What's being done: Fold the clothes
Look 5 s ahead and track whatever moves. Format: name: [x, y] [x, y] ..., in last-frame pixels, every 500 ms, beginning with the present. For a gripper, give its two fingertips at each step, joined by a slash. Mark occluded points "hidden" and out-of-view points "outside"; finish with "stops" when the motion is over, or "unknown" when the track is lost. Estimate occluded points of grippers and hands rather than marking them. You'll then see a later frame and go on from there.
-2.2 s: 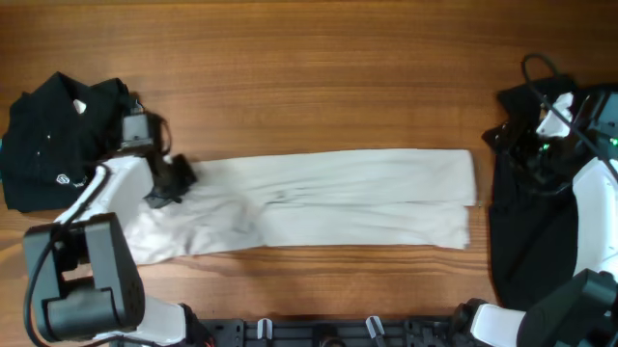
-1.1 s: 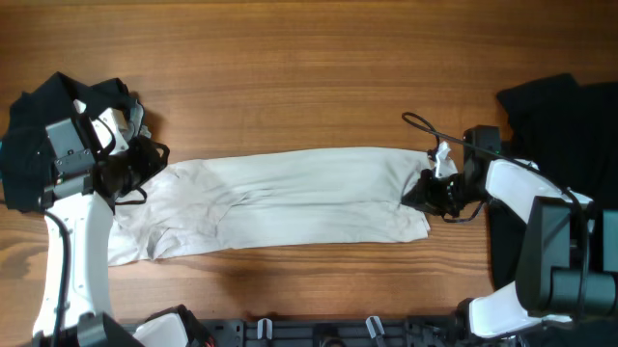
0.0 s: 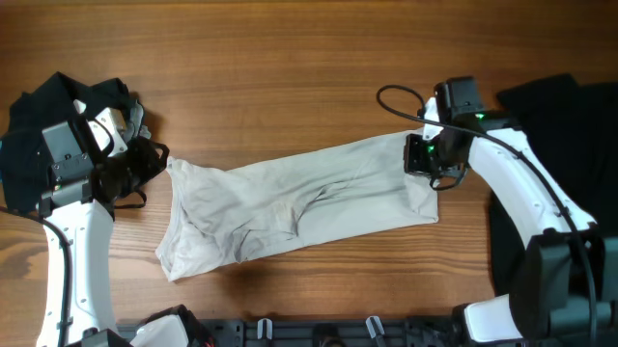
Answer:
white garment: [288, 201] [289, 201] [290, 200] [290, 200] [291, 200] [302, 198] [315, 195] [306, 199] [297, 203] stops
robot's left gripper: [157, 157]/[167, 150] [157, 158]/[167, 150] [157, 158]/[167, 151] [158, 159]/[168, 152] [157, 159]/[168, 151] [157, 159]/[168, 151] [157, 158]/[167, 151] [158, 160]/[168, 152] [157, 159]/[168, 151] [157, 160]/[168, 151] [189, 181]/[205, 174]
robot's right gripper: [405, 167]/[408, 167] [430, 151]/[434, 152] [376, 164]/[380, 164] [398, 147]/[398, 147] [411, 158]/[437, 165] [427, 169]/[428, 169] [406, 155]/[408, 155] [331, 180]/[353, 176] [348, 177]/[349, 177] [328, 184]/[334, 183] [316, 163]/[317, 163]

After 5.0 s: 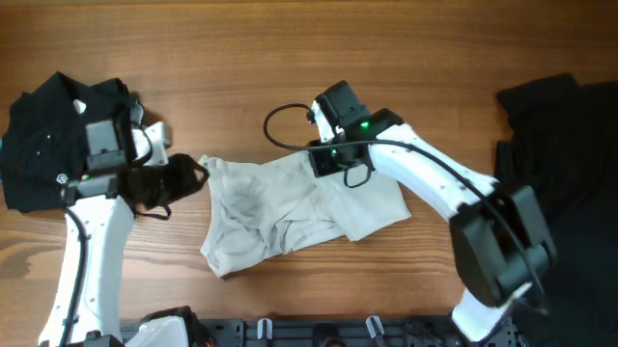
white garment: [295, 204] [295, 203] [309, 203] [278, 172] [297, 186] stops
robot's left gripper: [189, 181]/[205, 174] [207, 207]/[233, 195] [256, 224]/[257, 224] [253, 156]/[253, 156] [308, 194]/[326, 194] [265, 163]/[284, 161] [327, 161]/[331, 161] [238, 150]/[245, 148] [192, 151]/[198, 148] [198, 152]/[204, 150] [198, 154]/[204, 151]
robot's right gripper: [316, 163]/[317, 163] [333, 148]/[356, 144] [337, 155]/[360, 151] [369, 144]/[393, 144] [378, 140]/[404, 143] [379, 145]/[406, 147] [381, 147]/[408, 149] [315, 177]/[336, 165] [335, 207]/[337, 206] [291, 166]/[317, 151] [346, 147]/[348, 147]

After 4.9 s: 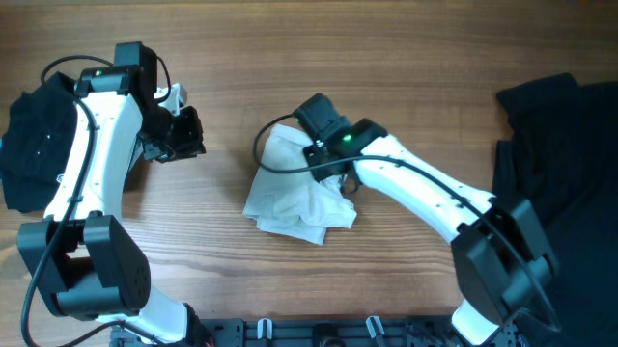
white garment: [298, 186] [313, 181] [311, 183] [311, 189] [311, 195] [311, 198] [312, 199] [323, 198] [335, 197] stops
robot's left gripper: [198, 154]/[204, 151] [212, 155]/[221, 151] [214, 151]/[224, 148] [240, 150]/[248, 149] [260, 218]/[260, 218] [242, 155]/[272, 150] [280, 182]/[292, 183] [241, 150]/[245, 149] [299, 203]/[300, 203] [255, 158]/[276, 148] [276, 210]/[306, 199]
robot's right gripper: [324, 156]/[324, 156] [339, 172]/[360, 169] [324, 231]/[325, 231] [354, 179]/[360, 180] [334, 192]/[338, 193] [343, 177]/[357, 179] [338, 188]/[344, 189] [319, 176]/[320, 176] [345, 171]/[348, 172] [349, 191]/[352, 192] [350, 183]/[354, 185]

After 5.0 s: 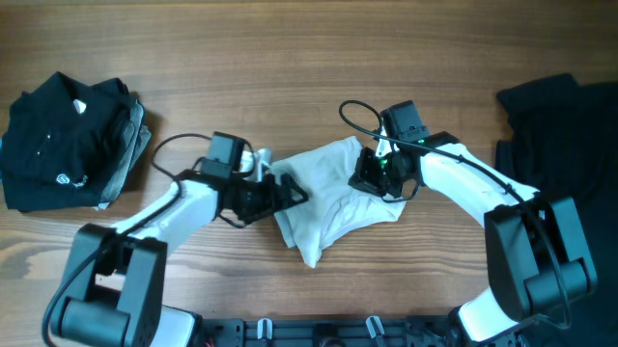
white garment: [332, 195] [311, 176] [286, 158] [280, 161] [287, 160] [184, 110] [54, 99] [46, 120] [51, 121] [57, 123] [62, 125]
robot's left gripper: [276, 210]/[306, 199] [306, 208]/[306, 208] [263, 175]/[264, 174] [235, 200]/[261, 175] [272, 177]/[272, 176] [171, 93]/[172, 92] [35, 121]/[36, 113] [5, 157]/[12, 129] [102, 146]/[102, 146] [52, 150]/[52, 150] [68, 193]/[69, 191]
robot's right gripper: [350, 183]/[354, 185] [347, 184]/[351, 186] [330, 141]/[332, 141] [310, 148]/[310, 148] [307, 151]/[308, 151] [332, 137]/[333, 137] [334, 143]/[336, 144] [332, 143]/[335, 143] [332, 141]/[334, 142] [331, 139]/[334, 140] [334, 137]/[337, 137]

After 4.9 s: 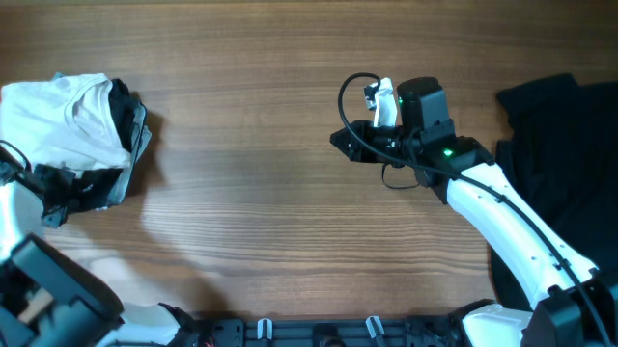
robot's left gripper: [70, 195]/[70, 195] [13, 138]/[13, 138] [72, 153]/[78, 145] [142, 191]/[205, 209] [140, 192]/[204, 208] [140, 192]/[203, 208] [140, 192]/[203, 208] [153, 165]/[215, 189] [164, 174]/[218, 187] [169, 181]/[220, 192] unknown
robot's right gripper: [332, 139]/[335, 139] [341, 133]/[344, 132] [363, 127]/[369, 125] [405, 158]/[459, 133] [423, 143]/[479, 131] [435, 178]/[484, 172] [431, 181]/[479, 175] stops

